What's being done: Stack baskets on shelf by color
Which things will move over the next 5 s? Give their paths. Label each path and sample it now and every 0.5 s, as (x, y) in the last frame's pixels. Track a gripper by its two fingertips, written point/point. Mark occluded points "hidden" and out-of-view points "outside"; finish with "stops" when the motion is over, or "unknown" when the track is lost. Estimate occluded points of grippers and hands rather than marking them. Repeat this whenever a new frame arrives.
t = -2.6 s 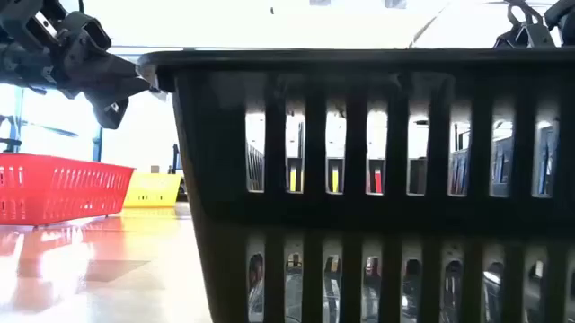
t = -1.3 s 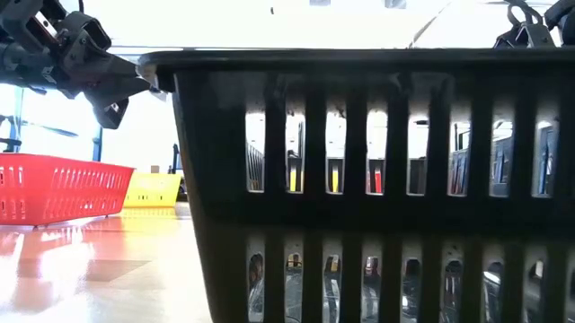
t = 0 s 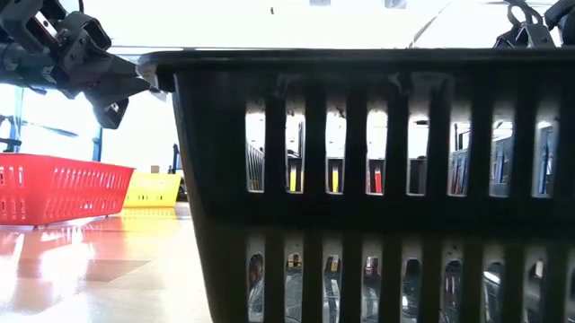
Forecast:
red plastic basket: (416, 184) (416, 184) (416, 184) (416, 184) (416, 184) (416, 184) (416, 184) (416, 184) (416, 182) (416, 168) (410, 111)
robot's right gripper: (444, 96)/(442, 103) (444, 96)/(442, 103) (443, 88)/(441, 97) (445, 34)/(442, 46) (419, 40)/(420, 51) (407, 53)/(407, 65) (406, 85)/(405, 97) (408, 134)/(402, 149) (417, 189)/(413, 196) (414, 158)/(414, 158) (414, 94)/(414, 94)

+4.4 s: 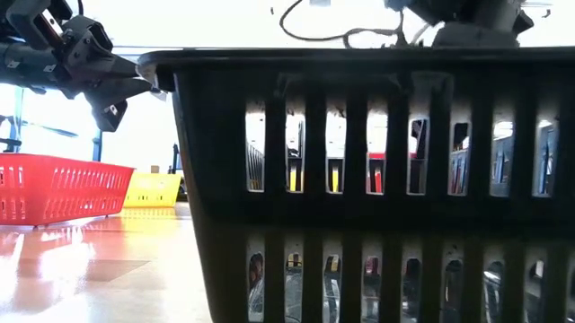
red plastic basket: (416, 179) (414, 124) (401, 73) hidden (356, 124) (346, 156) (345, 162) (344, 166) stops
robot's left gripper: (150, 85)/(144, 74) (150, 85)/(145, 73) (150, 85)/(145, 73) (153, 87)/(149, 76) (155, 89)/(151, 78) (154, 89)/(150, 79) (154, 89)/(150, 79) (155, 87)/(151, 77) (157, 70)/(153, 57) (166, 33)/(164, 20) (190, 55)/(192, 42)
robot's right gripper: (414, 175)/(414, 175) (417, 104)/(417, 104) (398, 68)/(398, 68) (383, 93)/(383, 93) (359, 131)/(359, 131) (351, 158)/(351, 158) (349, 159)/(349, 159) (348, 159)/(347, 156) (350, 142)/(350, 140) (341, 104)/(343, 105) (344, 76)/(345, 80)

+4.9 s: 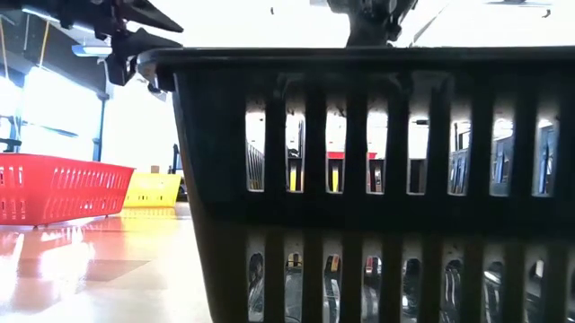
yellow plastic basket: (312, 183) (312, 183) (312, 183) (312, 183) (303, 176) (307, 172) (311, 124) (324, 91) (331, 77) (334, 83) (337, 92)
robot's left gripper: (184, 47)/(185, 34) (214, 77)/(220, 64) (242, 127)/(251, 116) (243, 165)/(254, 157) (241, 192)/(252, 185) (258, 178)/(259, 178) (285, 134)/(286, 134) (290, 97)/(290, 97) (295, 96)/(295, 96) (303, 90)/(304, 89) (303, 91)/(309, 86)
robot's right gripper: (340, 78)/(342, 81) (363, 76)/(363, 81) (368, 78)/(368, 83) (368, 78)/(368, 83) (367, 78)/(367, 82) (360, 48)/(357, 56) (341, 6)/(336, 17) outside/(339, 12) (346, 24)/(334, 38) (352, 58)/(348, 62) (352, 62)/(352, 63)

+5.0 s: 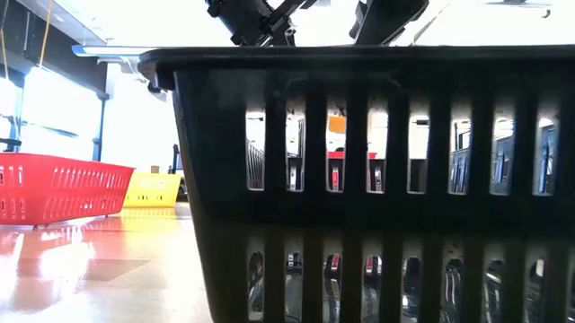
yellow plastic basket: (337, 92) (355, 124) (371, 94) (386, 65) hidden (416, 117) (413, 143) (409, 164) (408, 168) stops
robot's left gripper: (303, 91)/(309, 86) (305, 96)/(320, 82) (328, 77)/(337, 60) (311, 55)/(317, 40) (307, 52)/(313, 37) (305, 55)/(312, 42) (305, 56)/(312, 42) (304, 57)/(311, 44) (304, 57)/(312, 44) (304, 57)/(312, 44) (287, 73)/(297, 59)
robot's right gripper: (352, 62)/(352, 63) (383, 78)/(383, 78) (396, 66)/(396, 66) (401, 36)/(401, 36) (420, 52)/(420, 52) (431, 111)/(431, 111) (429, 145)/(429, 145) (428, 157)/(428, 157) (428, 162)/(428, 161) (431, 157)/(427, 155) (436, 133)/(433, 133)

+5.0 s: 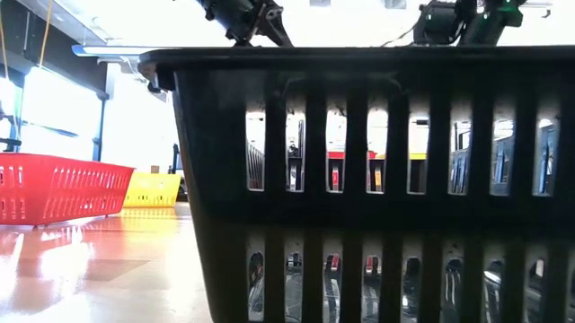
black plastic basket: (395, 193) (395, 193) (395, 193) (395, 193) (395, 193) (415, 169) (446, 138) (463, 139) (432, 107) (415, 87) (415, 97)
robot's left gripper: (287, 73)/(297, 59) (265, 57)/(280, 38) (228, 52)/(245, 28) (210, 96)/(234, 71) (238, 161)/(272, 133) (261, 186)/(280, 173) (340, 147)/(341, 146) (353, 151)/(353, 151) (344, 115)/(344, 115) (352, 92)/(352, 92) (353, 90)/(353, 90)
robot's right gripper: (436, 133)/(433, 133) (426, 88)/(425, 93) (425, 4)/(423, 19) outside outside outside outside outside outside/(426, 15) (441, 24)/(410, 46) (419, 85)/(410, 92)

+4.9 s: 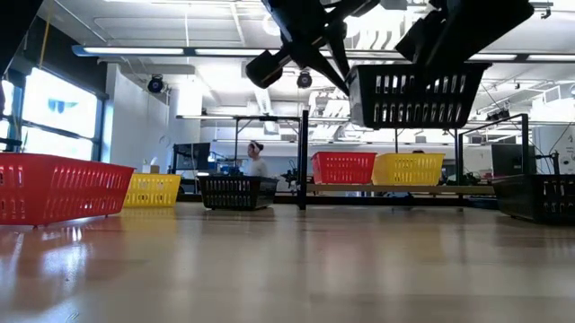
black plastic basket: (416, 96) (415, 104) (427, 118) (433, 119) (437, 91) (457, 76) (476, 104) (483, 135) (484, 146) (483, 151) (481, 154)
robot's left gripper: (353, 90)/(353, 90) (350, 95)/(359, 88) (347, 99)/(361, 84) (337, 76)/(345, 63) (326, 52)/(332, 39) (321, 60)/(327, 48) stops
robot's right gripper: (420, 84)/(407, 93) (415, 88)/(415, 89) (433, 81)/(433, 81) (426, 70)/(426, 70) (433, 50)/(433, 50) (460, 56)/(460, 56) (487, 90)/(487, 90) (496, 125)/(496, 125) (491, 134)/(491, 134) (492, 138)/(492, 138) (489, 143)/(489, 143)

